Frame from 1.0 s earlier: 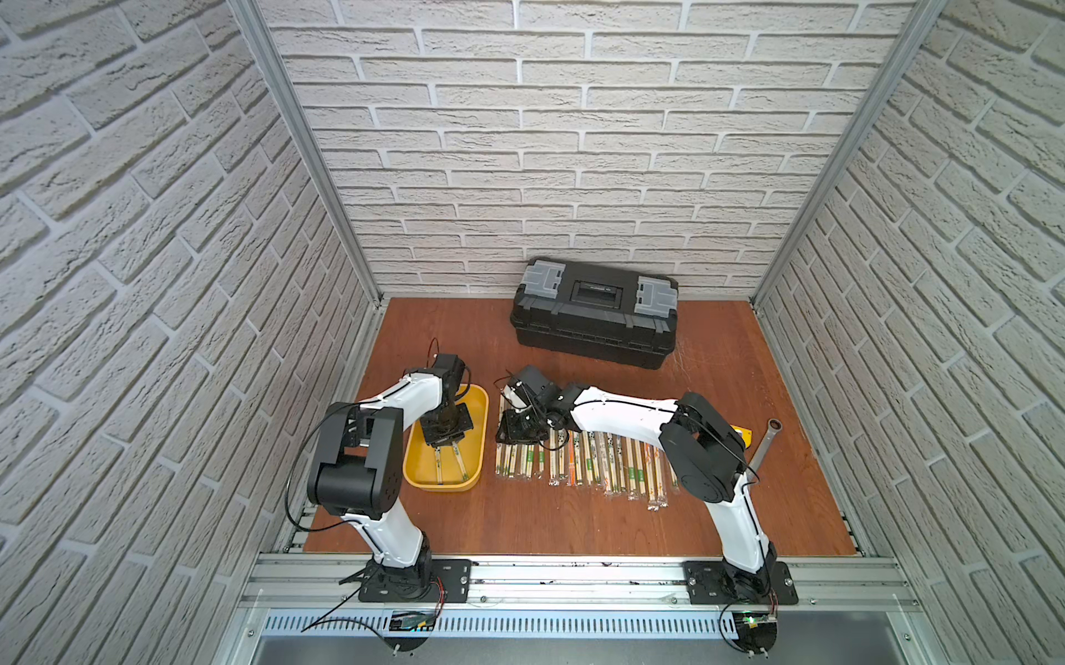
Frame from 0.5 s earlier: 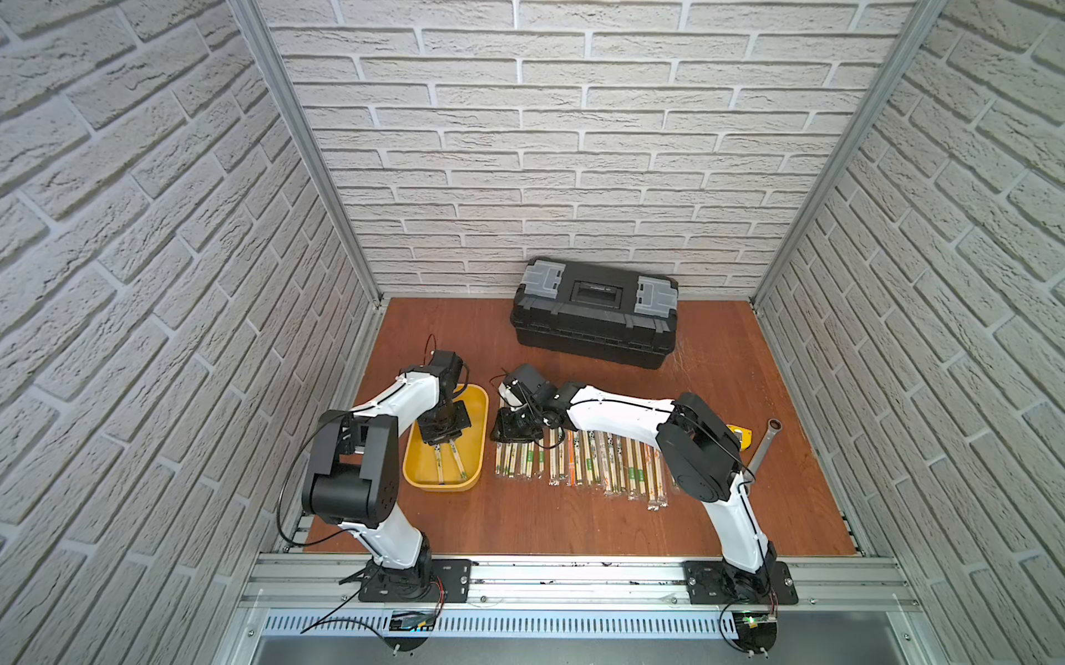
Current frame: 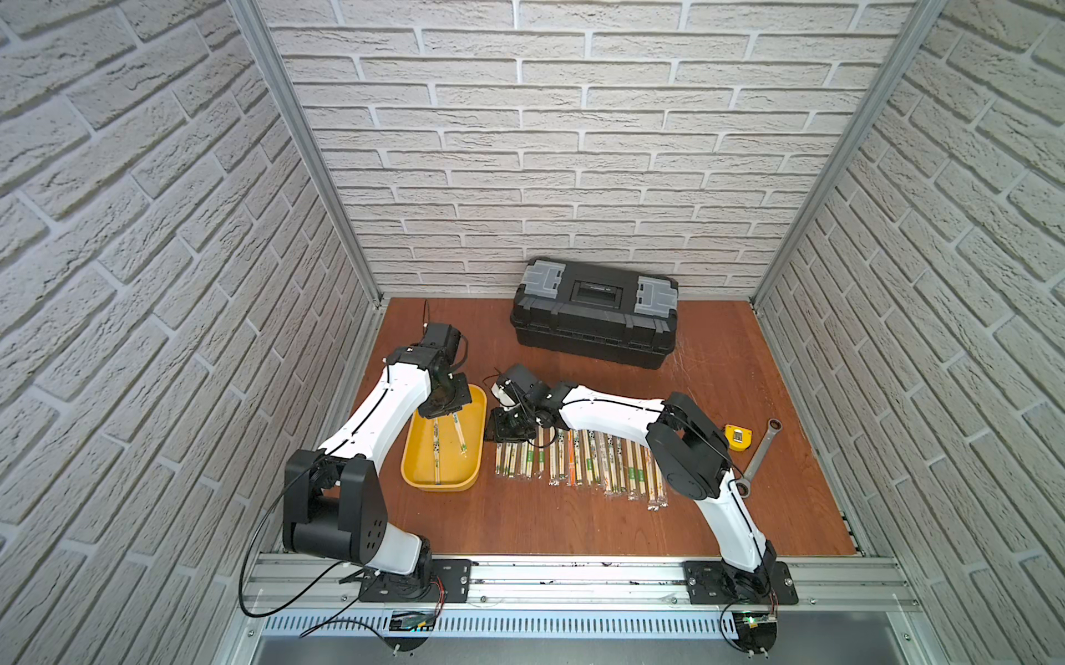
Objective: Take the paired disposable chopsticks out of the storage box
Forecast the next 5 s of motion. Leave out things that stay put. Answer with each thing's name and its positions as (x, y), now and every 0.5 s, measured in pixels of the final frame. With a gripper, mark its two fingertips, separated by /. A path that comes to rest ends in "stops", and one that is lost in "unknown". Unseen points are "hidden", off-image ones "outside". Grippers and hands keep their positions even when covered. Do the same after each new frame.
wrapped chopstick pair: (459, 427) (489, 427) stops
wrapped chopstick pair: (436, 447) (436, 447) (436, 447) (436, 447) (436, 447) (436, 447) (439, 446) (450, 431) (462, 415) (478, 422) (484, 424)
robot's left gripper: (453, 408)/(456, 407) (493, 408)/(496, 408) (495, 421)/(498, 421) (485, 405)/(500, 404) (427, 444)/(441, 438) (428, 453)/(444, 446) (438, 446)/(439, 445) (436, 430)/(438, 429) (452, 399)/(454, 398) (482, 411)/(484, 411) (476, 421)/(490, 423)
robot's right gripper: (484, 438)/(494, 438) (528, 429)/(538, 430) (547, 439)/(557, 439) (541, 435)/(551, 435) (506, 424)/(516, 425) (498, 423)/(508, 423) (484, 432)/(493, 432) (471, 436)/(481, 437) (481, 433)/(490, 434) (551, 396)/(561, 398) (599, 395)/(610, 397)

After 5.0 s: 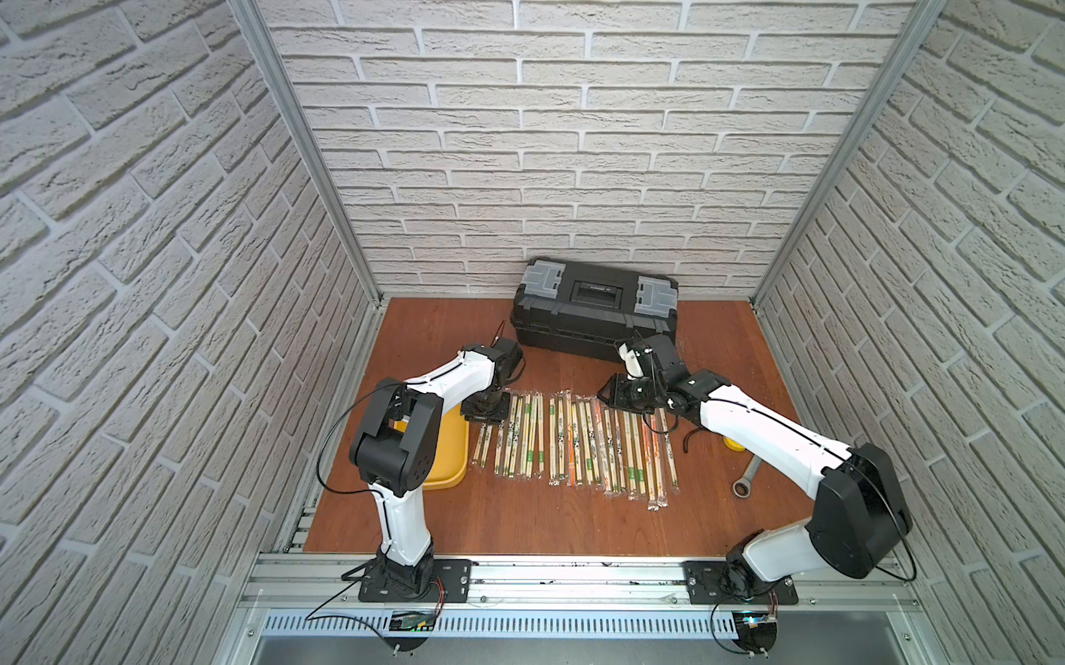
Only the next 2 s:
robot's left gripper: (476, 421)/(490, 423) (463, 376)/(501, 374) (387, 404)/(428, 391) (386, 403)/(426, 392) (396, 393)/(436, 387)
robot's right gripper: (599, 395)/(610, 397) (629, 376)/(666, 384) (700, 376)/(742, 388) (688, 389)/(726, 393) (672, 387)/(710, 385)

